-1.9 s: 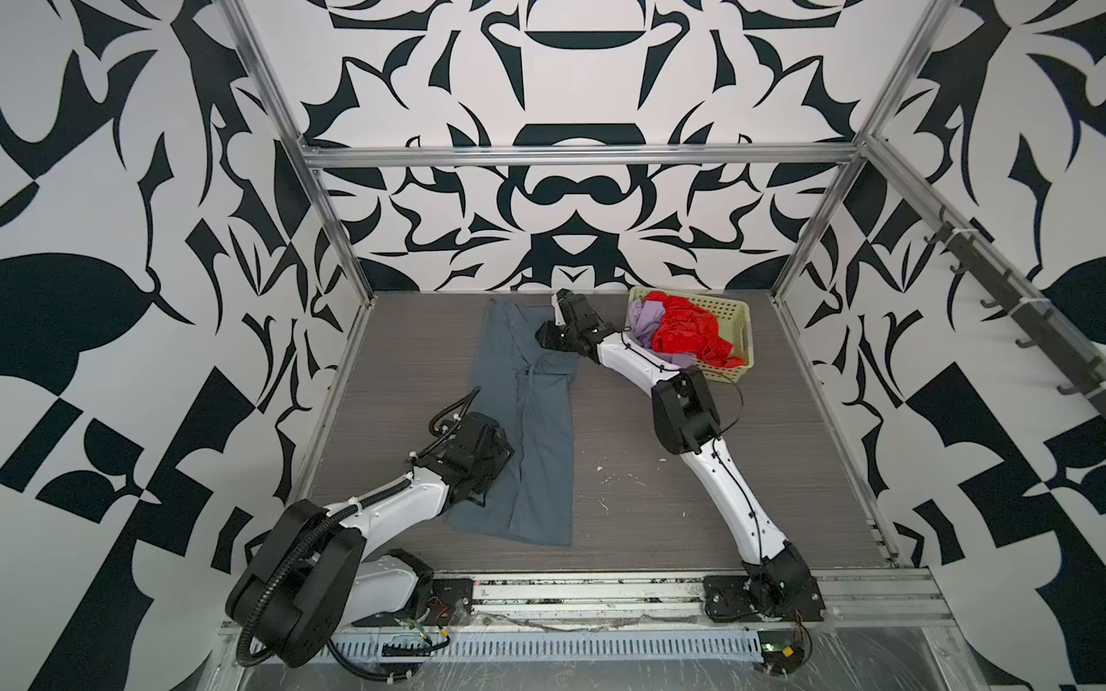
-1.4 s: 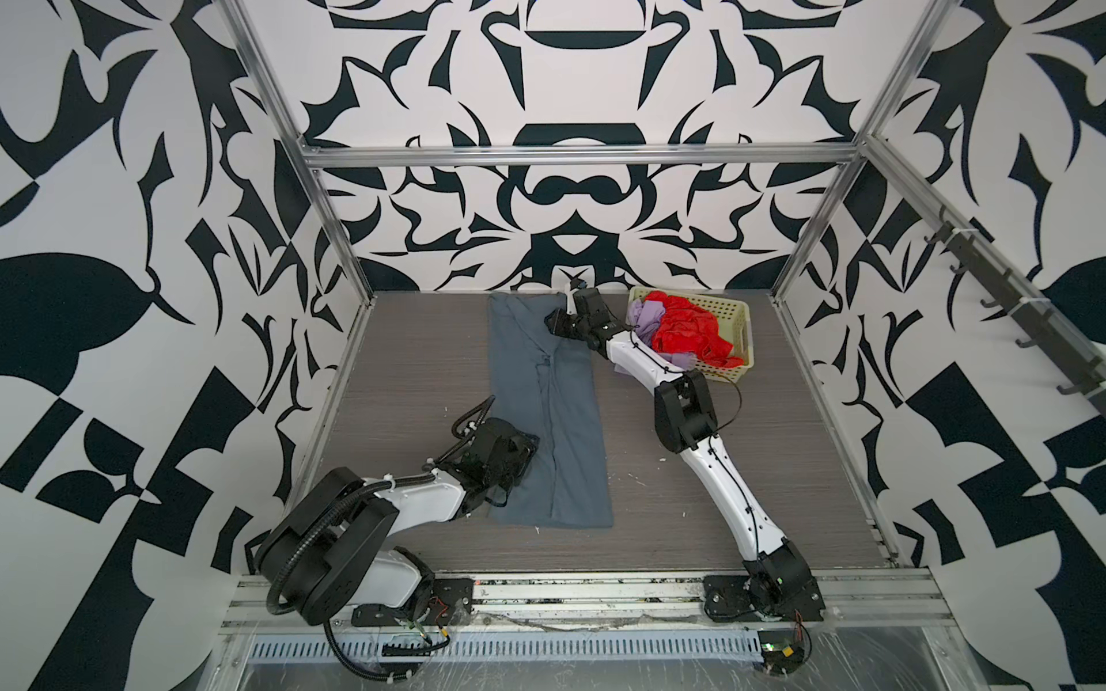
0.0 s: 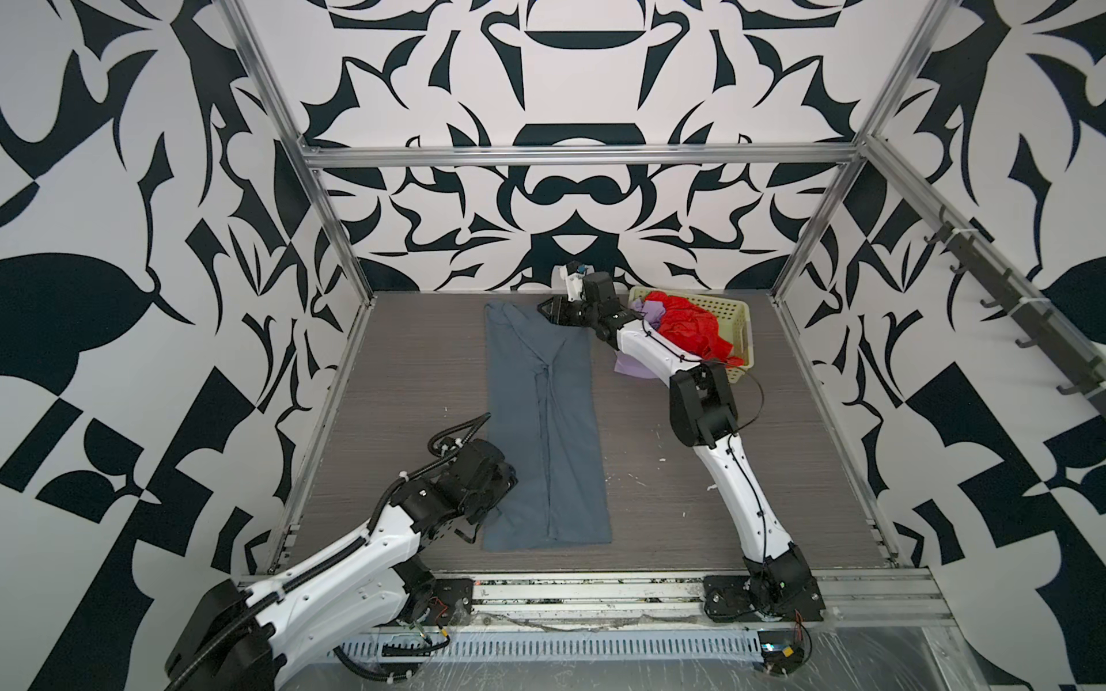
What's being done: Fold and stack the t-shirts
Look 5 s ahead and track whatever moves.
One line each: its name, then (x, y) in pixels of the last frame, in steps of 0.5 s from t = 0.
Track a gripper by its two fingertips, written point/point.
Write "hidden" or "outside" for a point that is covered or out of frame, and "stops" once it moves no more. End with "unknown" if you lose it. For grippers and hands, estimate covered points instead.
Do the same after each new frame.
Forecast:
blue-grey t-shirt: (544, 428) (544, 428) (544, 428) (544, 428) (544, 428) (544, 428) (542, 414) (541, 393) (541, 376) stops
robot's left gripper: (492, 492)/(512, 470) (472, 520)/(495, 500) (475, 546)/(496, 530) (480, 549)/(497, 537) (483, 550)/(498, 540) (492, 547)/(493, 545) (509, 503)/(510, 503) (506, 414)/(507, 413) (493, 389)/(493, 389) (489, 380)/(490, 379) (479, 367)/(489, 358)
robot's right gripper: (535, 308)/(543, 308) (552, 342)/(564, 343) (589, 471)/(606, 471) (616, 520)/(635, 525) (603, 530)/(619, 535) (607, 537)/(607, 537) (590, 495)/(590, 495) (576, 410)/(576, 410) (577, 381)/(577, 381) (582, 375)/(582, 375) (578, 361)/(594, 364)

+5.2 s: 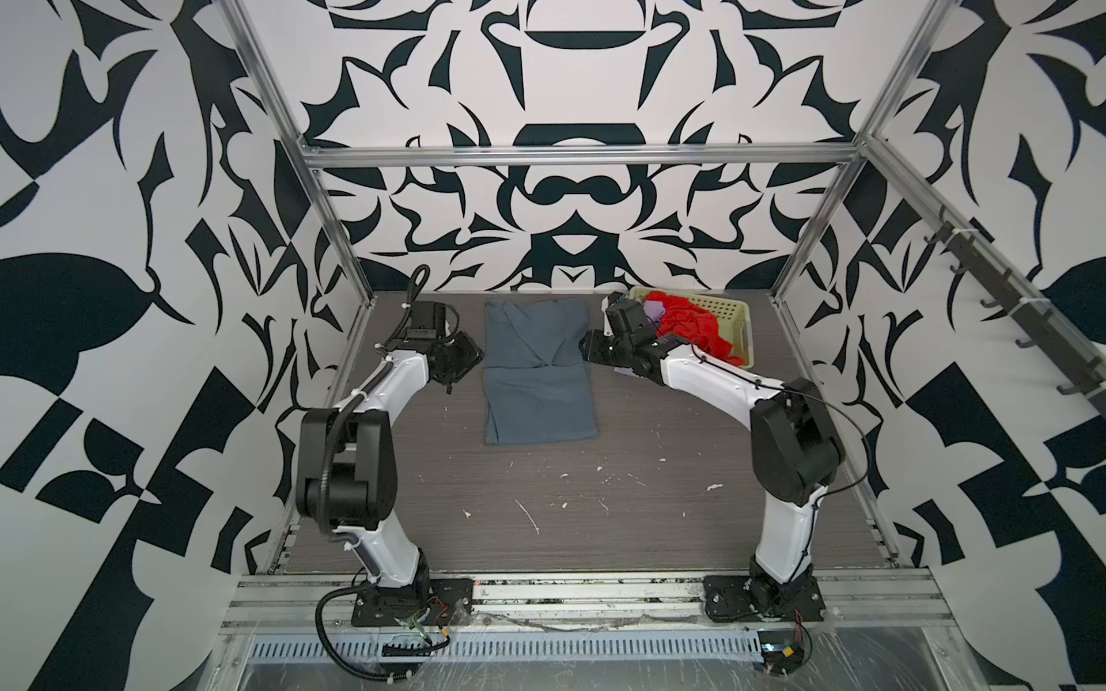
blue-grey t-shirt: (537, 371) (537, 371) (537, 371) (537, 371) (537, 371) (532, 384) (529, 408) (527, 380) stops
robot's left gripper: (473, 364)/(484, 354) (463, 440)/(492, 413) (477, 472)/(499, 445) (492, 453)/(503, 438) (495, 443)/(495, 443) (484, 457)/(484, 456) (478, 473)/(479, 472) (491, 377)/(492, 377) (486, 348)/(487, 347) (472, 331)/(483, 321) (477, 343)/(495, 327)
robot's right gripper: (579, 346)/(594, 349) (590, 414)/(608, 419) (590, 436)/(605, 445) (584, 435)/(597, 444) (589, 432)/(589, 432) (597, 441)/(597, 441) (594, 464)/(594, 464) (563, 380)/(563, 380) (570, 344)/(570, 344) (571, 327)/(585, 331) (561, 320)/(573, 323)

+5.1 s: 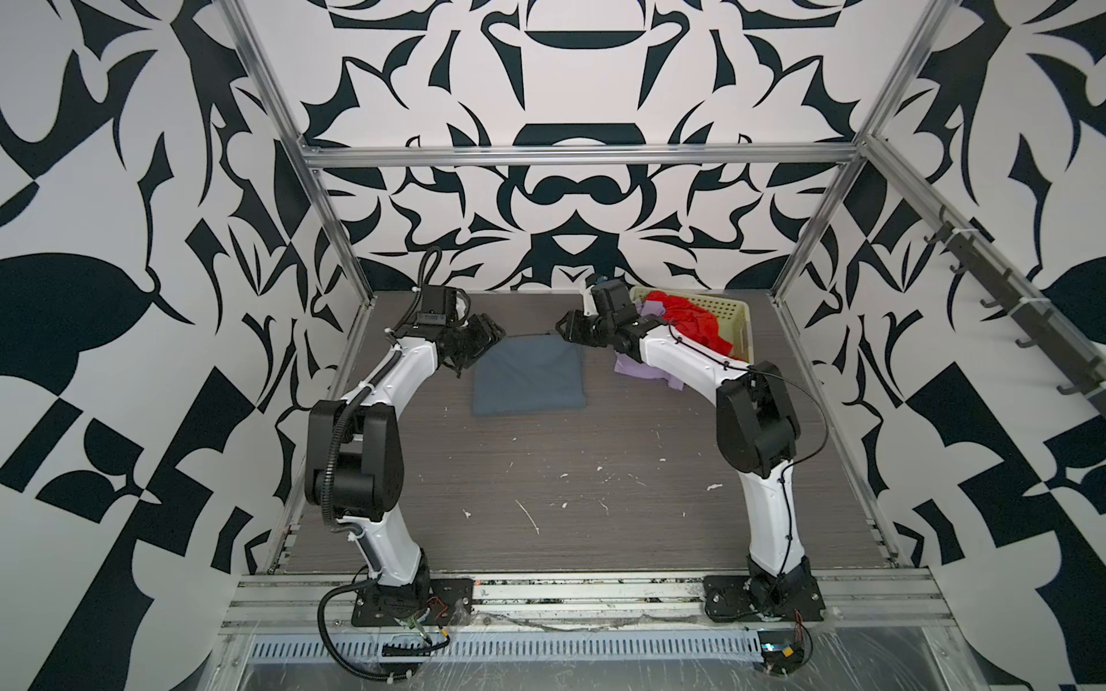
robot's left gripper: (484, 348)/(503, 332) (500, 350)/(517, 334) (490, 349)/(504, 332) (476, 339)/(493, 321) (463, 369)/(493, 351) (469, 386)/(494, 372) (494, 382)/(497, 380) (501, 355)/(502, 354) (506, 356)/(507, 354) (506, 369)/(507, 368) (506, 371)/(506, 370)
robot's right gripper: (557, 326)/(568, 329) (551, 340)/(559, 342) (563, 341)/(571, 344) (565, 338)/(574, 340) (546, 333)/(561, 333) (536, 359)/(551, 357) (540, 353)/(553, 352) (549, 336)/(567, 343) (533, 401)/(550, 418) (531, 397)/(540, 417) (537, 382)/(540, 402)

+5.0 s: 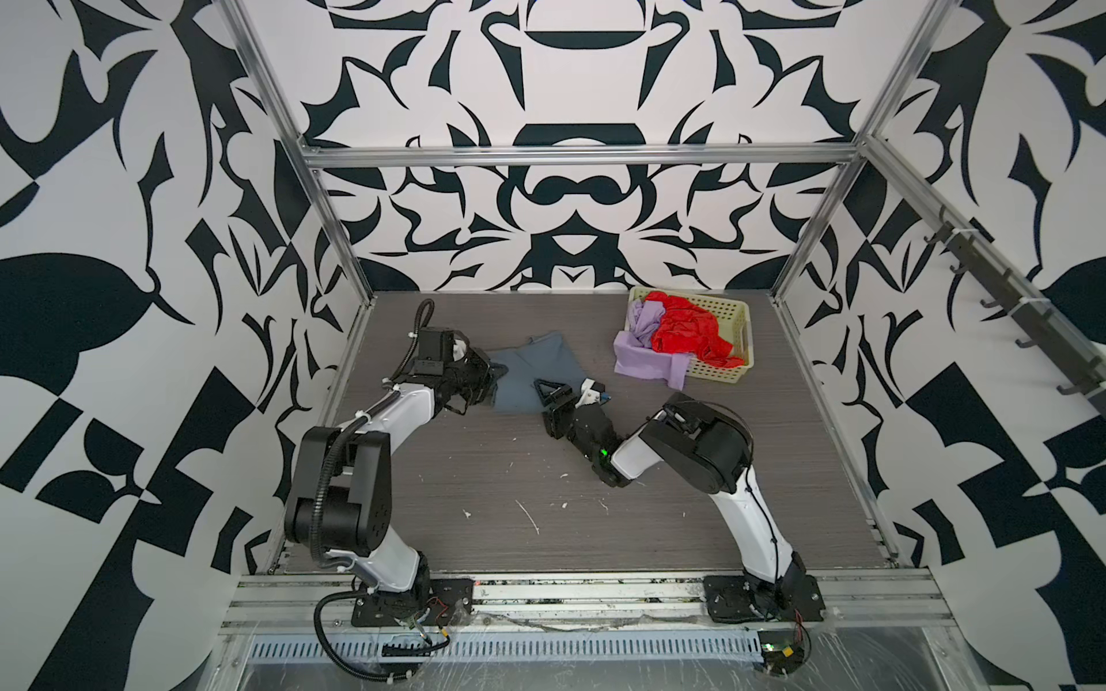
blue-grey t-shirt: (537, 375) (532, 385) (534, 397) (542, 410) (553, 408) (563, 399) (569, 365) (585, 328) (629, 328) (672, 328) (695, 328)
robot's left gripper: (506, 371)/(506, 370) (501, 402)/(502, 400) (471, 433)/(485, 415) (488, 416)/(505, 401) (514, 407)/(529, 394) (515, 405)/(530, 391) (513, 402)/(528, 389) (509, 411)/(524, 397) (508, 412)/(523, 398) (517, 415)/(532, 401) (517, 414)/(532, 401)
robot's right gripper: (538, 381)/(541, 401) (545, 391)/(545, 391) (559, 399)/(560, 399) (563, 395)/(563, 395) (570, 396)/(571, 396) (568, 371)/(568, 370) (566, 342)/(567, 342) (592, 288)/(592, 288) (721, 315)/(722, 315) (715, 335)/(715, 335) (712, 344)/(713, 344)

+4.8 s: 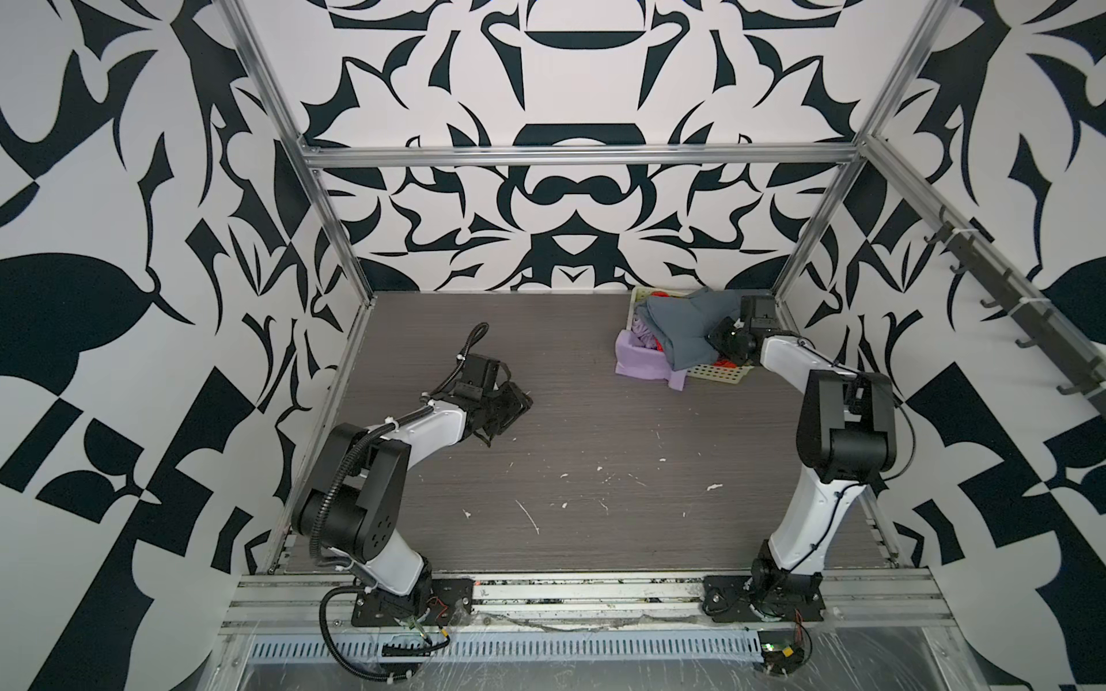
robot's right gripper: (711, 339)/(712, 340) (710, 342)/(711, 343) (705, 334)/(714, 345) (720, 326)/(735, 338) (722, 320)/(728, 324) (710, 342)/(716, 346) (700, 343)/(706, 347) (702, 337)/(709, 343) (693, 303)/(713, 311) (632, 319)/(666, 309) (640, 334)/(668, 318)

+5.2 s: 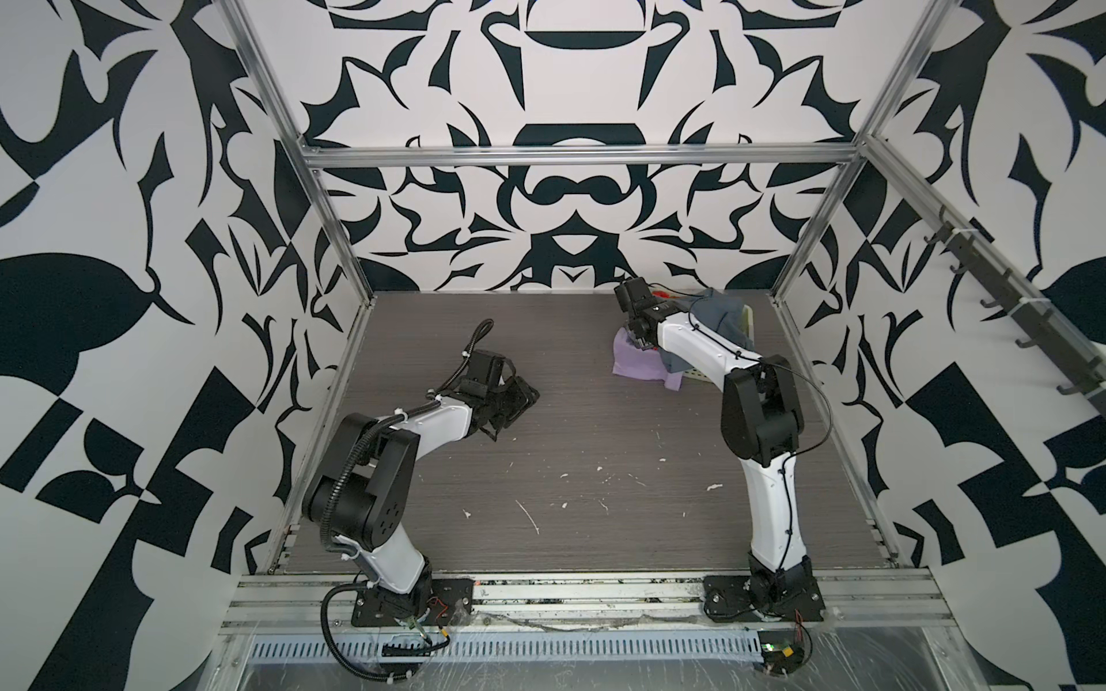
blue-grey t-shirt: (700, 328) (700, 328) (711, 313) (673, 316) (606, 346) (524, 375) (557, 420) (599, 418) (604, 421) (603, 422) (634, 439)
robot's left gripper: (525, 408)/(539, 395) (525, 409)/(539, 395) (526, 407)/(541, 394) (524, 392)/(539, 378) (496, 384)/(513, 370) (489, 385)/(505, 370) (514, 379)/(530, 365) (552, 390)/(570, 379) (545, 409)/(567, 400) (510, 404)/(535, 393) (505, 403)/(530, 392)
robot's right gripper: (646, 330)/(668, 317) (665, 318)/(665, 318) (711, 283)/(711, 283) (717, 271)/(717, 271) (625, 311)/(625, 311) (519, 342)/(519, 342) (584, 396)/(584, 396) (633, 388)/(641, 397) (660, 393)/(676, 397) (588, 411)/(606, 409) (641, 449)/(659, 450)

